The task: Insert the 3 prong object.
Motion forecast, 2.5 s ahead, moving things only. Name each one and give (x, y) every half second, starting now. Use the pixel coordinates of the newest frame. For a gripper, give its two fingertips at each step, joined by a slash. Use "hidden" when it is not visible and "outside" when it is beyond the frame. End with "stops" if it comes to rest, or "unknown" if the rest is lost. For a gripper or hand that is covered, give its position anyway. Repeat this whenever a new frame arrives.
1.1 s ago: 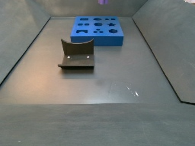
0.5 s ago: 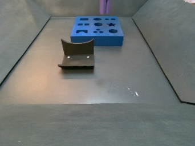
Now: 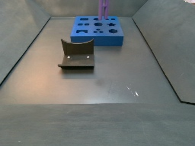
purple three-prong peg: (104, 7) (100, 9) (97, 12) (98, 13) (99, 14) (100, 17)
robot gripper: outside outside outside (95, 1)/(106, 2) (95, 3)/(107, 4) (96, 7)/(108, 9)

